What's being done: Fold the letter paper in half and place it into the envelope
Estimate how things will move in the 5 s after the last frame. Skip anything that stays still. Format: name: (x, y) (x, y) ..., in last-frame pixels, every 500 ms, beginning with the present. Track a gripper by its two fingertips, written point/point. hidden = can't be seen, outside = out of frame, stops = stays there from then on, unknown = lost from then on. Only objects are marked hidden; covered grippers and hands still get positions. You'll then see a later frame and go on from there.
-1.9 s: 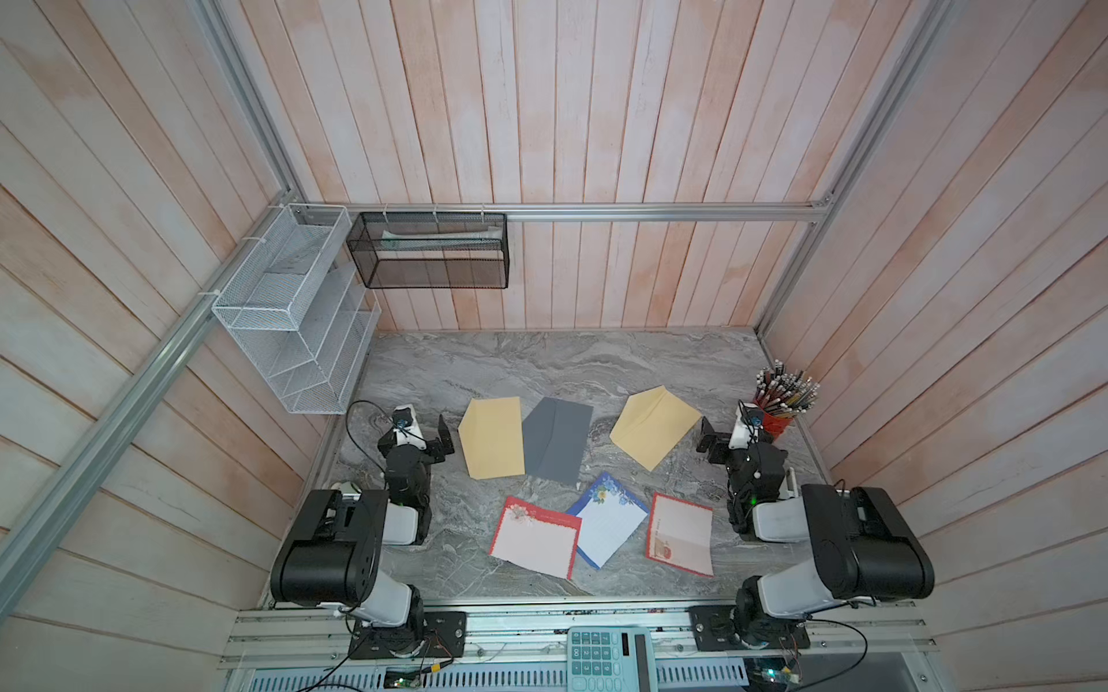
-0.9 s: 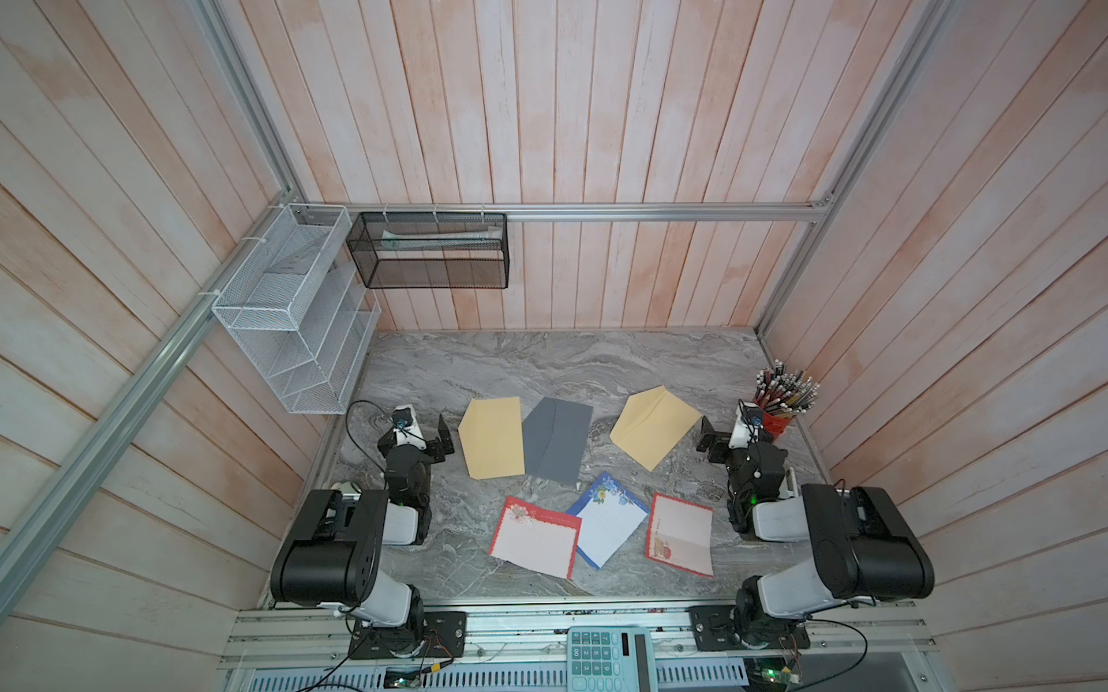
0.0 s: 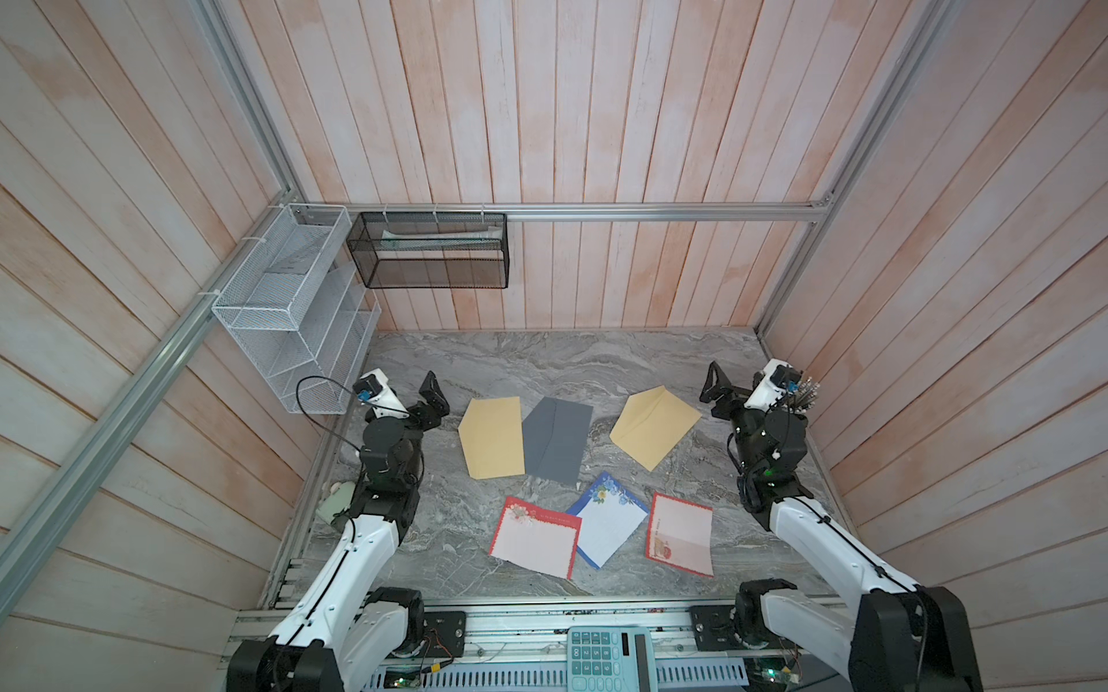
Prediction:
red-bordered letter paper: (537, 538) (537, 538) (537, 538) (535, 538) (535, 536) (538, 538) (538, 538) (538, 534) (539, 518) (531, 505) (527, 496)
robot's left gripper: (394, 390)/(431, 374) (472, 485)/(487, 477) (500, 527)/(512, 522) (497, 537)/(510, 531) (493, 538)/(508, 532) (497, 532)/(511, 526) (499, 531)/(513, 525) (501, 532)/(514, 526) (499, 518)/(513, 512) (487, 499)/(501, 492) (478, 496)/(494, 487)
robot's right gripper: (713, 363)/(754, 374) (638, 411)/(674, 414) (624, 421)/(659, 422) (625, 419)/(659, 421) (626, 417)/(660, 420) (587, 488)/(609, 490) (582, 515)/(598, 521) (573, 526)/(580, 528) (574, 495)/(575, 495) (561, 480)/(569, 480) (554, 469)/(561, 467)

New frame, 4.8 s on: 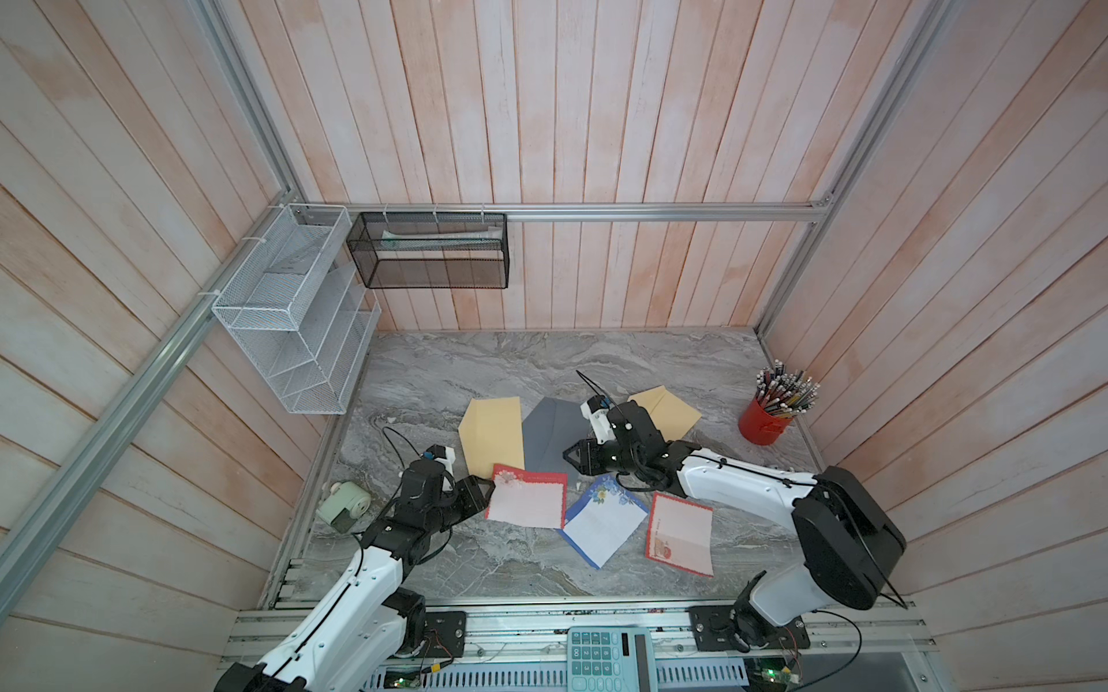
red-bordered letter paper: (526, 497) (528, 496) (530, 495) (537, 494) (545, 494) stops
robot's left gripper: (478, 494)/(494, 485) (484, 499)/(499, 491) (495, 499)/(508, 491) (513, 492)/(522, 485) (533, 492)/(541, 486) (543, 496)/(552, 489) (543, 503)/(552, 494) (543, 506)/(550, 497) (535, 490)/(545, 482) (528, 500)/(539, 493) (534, 497)/(543, 492)
robot's right gripper: (563, 456)/(576, 454) (555, 490)/(560, 489) (560, 492)/(563, 491) (559, 490)/(562, 489) (560, 488)/(563, 488) (561, 488)/(565, 488) (568, 466)/(572, 466) (566, 478)/(569, 478) stops

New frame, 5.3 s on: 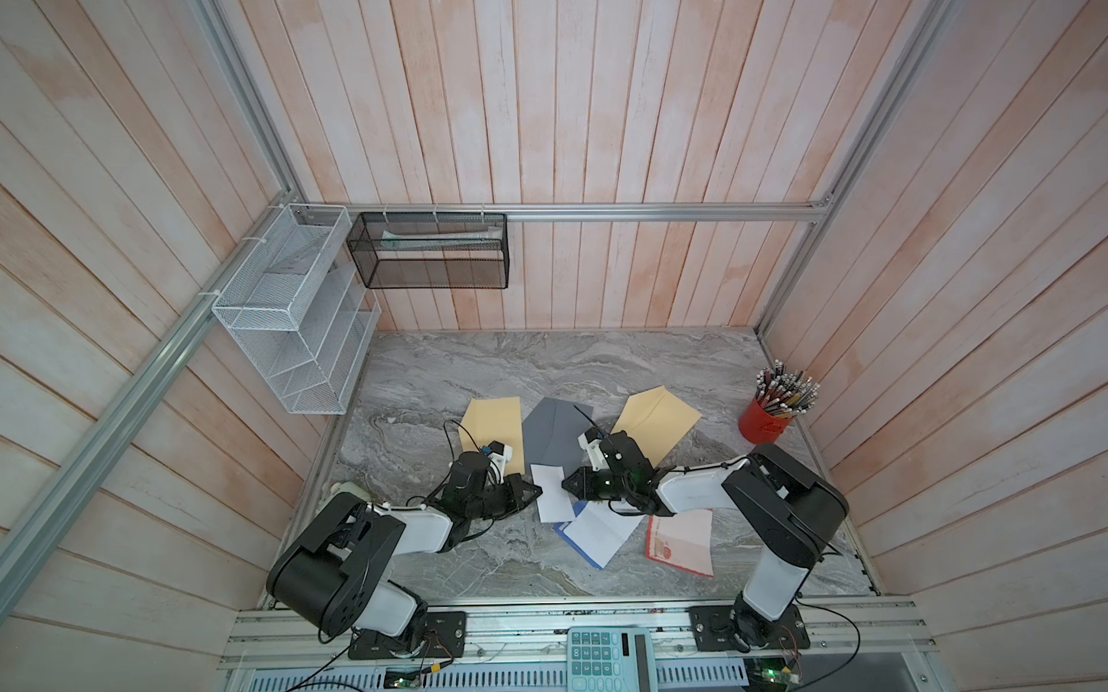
red-bordered letter paper: (552, 493) (551, 469) (555, 467) (561, 462) (570, 454) (593, 446) (599, 451) (601, 452) (601, 452) (605, 450) (611, 449)
tan envelope: (493, 438) (493, 438) (493, 438) (493, 438) (493, 438) (493, 438) (493, 438) (493, 438) (495, 435) (515, 430) (539, 425)
robot's left gripper: (541, 491)/(541, 491) (536, 467)/(536, 467) (540, 465)/(540, 465) (541, 464)/(541, 464) (532, 459)/(536, 457) (471, 441)/(490, 431) (447, 450)/(463, 439) (459, 447)/(470, 439) (471, 442)/(472, 442) (480, 391)/(480, 391) (519, 405)/(519, 405)
robot's right gripper: (562, 484)/(567, 485) (574, 449)/(590, 449) (567, 458)/(579, 453) (557, 469)/(561, 465) (563, 461)/(563, 461) (598, 448)/(598, 448) (602, 452)/(603, 452) (603, 451)/(604, 451) (603, 451)/(604, 451) (609, 446)/(610, 446) (621, 438)/(622, 438)

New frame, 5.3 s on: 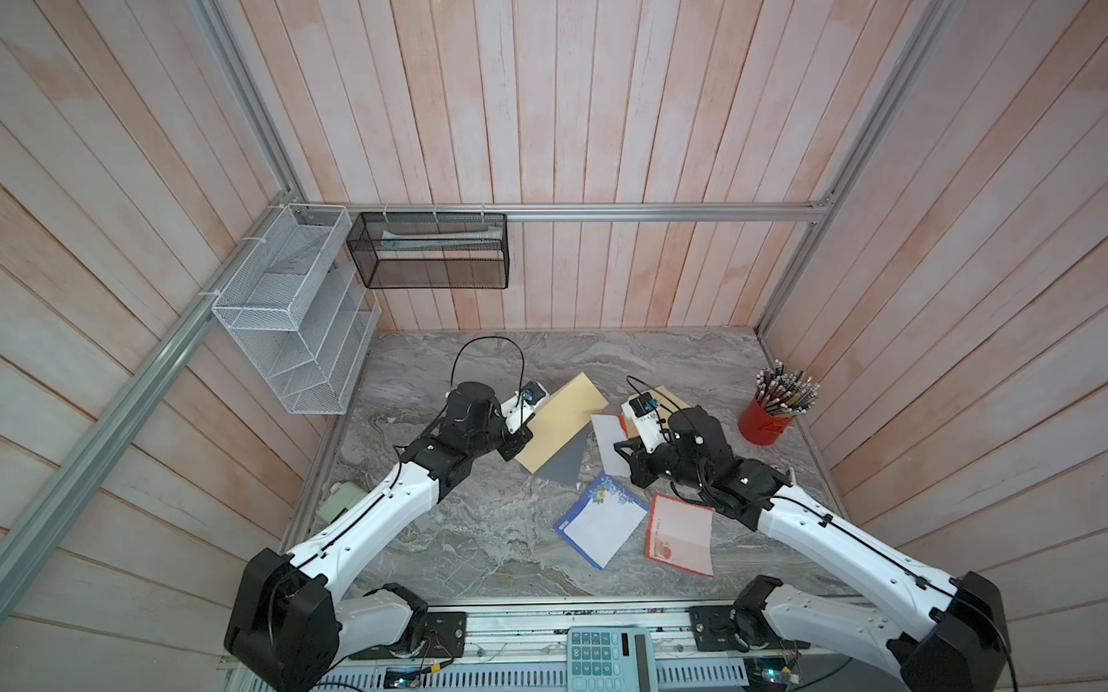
red-bordered letter paper: (615, 448) (604, 457) (594, 462) (581, 471) (573, 478) (571, 481) hidden hidden hidden hidden hidden
tan envelope: (554, 422) (557, 453) (559, 464) (557, 479) (556, 491) stops
robot's left gripper: (533, 416)/(533, 416) (541, 440)/(541, 440) (547, 444)/(547, 444) (547, 463)/(547, 463) (546, 474)/(546, 475) stops
robot's right gripper: (615, 446)/(616, 446) (610, 461)/(610, 460) (606, 457)/(606, 456) (585, 470)/(585, 469) (576, 466)/(576, 465) (584, 466)/(585, 465) (589, 472)/(589, 470) (589, 474)/(589, 473) (588, 475)/(589, 467) (589, 477)/(590, 472) (585, 483)/(585, 482)

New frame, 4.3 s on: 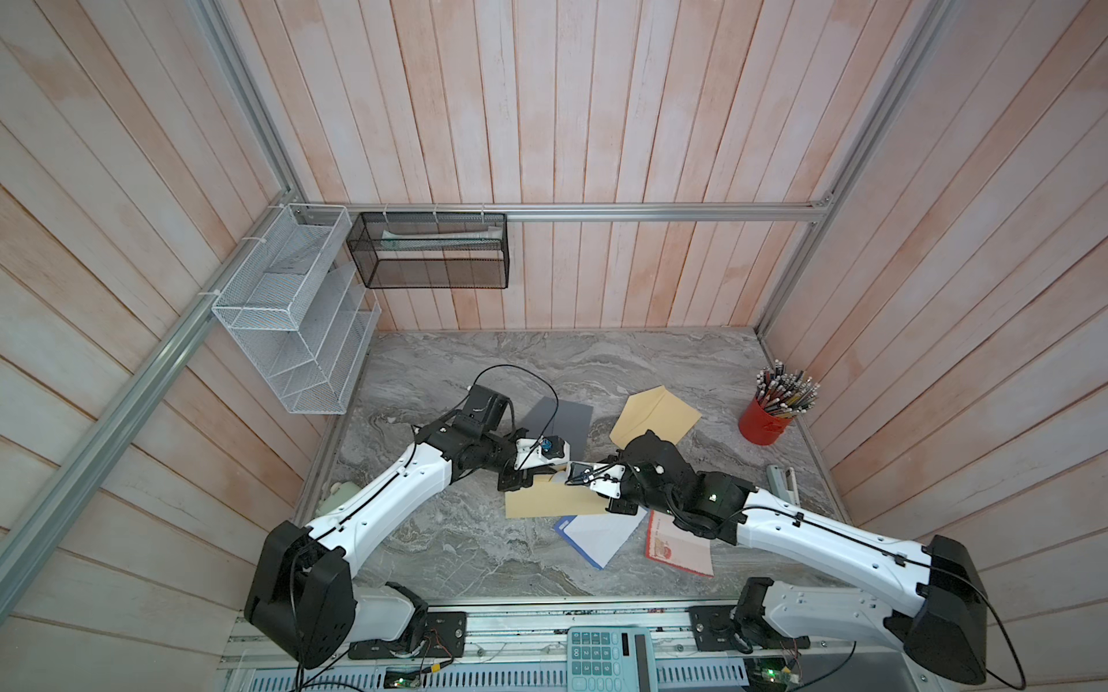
tan envelope: (556, 495) (554, 492) (553, 490) (551, 488) (551, 490) (552, 493) (552, 487) (552, 481) (554, 479) (554, 462) (526, 460)
robot's left gripper: (554, 472)/(554, 473) (554, 472)/(554, 473) (555, 474)/(555, 475) (556, 475)/(556, 475) (558, 472)/(558, 473) (559, 473)/(559, 473) (559, 473)/(559, 473) (559, 472)/(559, 473) (560, 472)/(560, 472) (545, 445)/(545, 445) (491, 425)/(491, 425)
robot's right gripper: (588, 477)/(590, 466) (588, 478)/(588, 477) (582, 485)/(582, 484) (577, 479)/(577, 478) (580, 479)/(582, 472) (579, 476)/(580, 475) (577, 477)/(577, 476) (575, 479)/(577, 475) (577, 475)/(585, 459) (589, 448)/(613, 423) (566, 432)/(591, 417)

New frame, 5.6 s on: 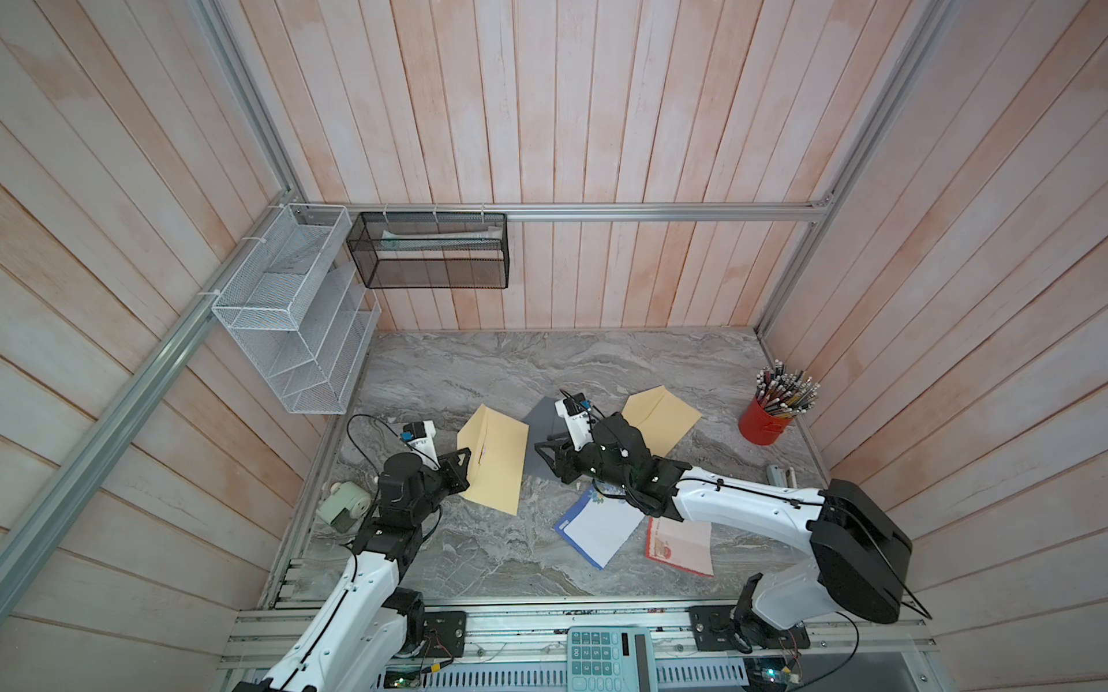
robot's left gripper: (469, 451)/(469, 451) (454, 475)/(454, 475) (454, 477)/(454, 477) (460, 476)/(460, 475) (444, 477)/(451, 468) (453, 484)/(458, 478) (467, 467)/(471, 461) (478, 484)/(482, 479) stops
robot's right gripper: (535, 446)/(547, 439) (499, 456)/(507, 451) (488, 466)/(495, 462) (502, 473)/(506, 472) (507, 471)/(508, 470) (507, 471)/(507, 471) (506, 473)/(507, 473) (506, 473)/(506, 473) (489, 449)/(490, 449) (476, 465)/(477, 465) (470, 452)/(471, 452)

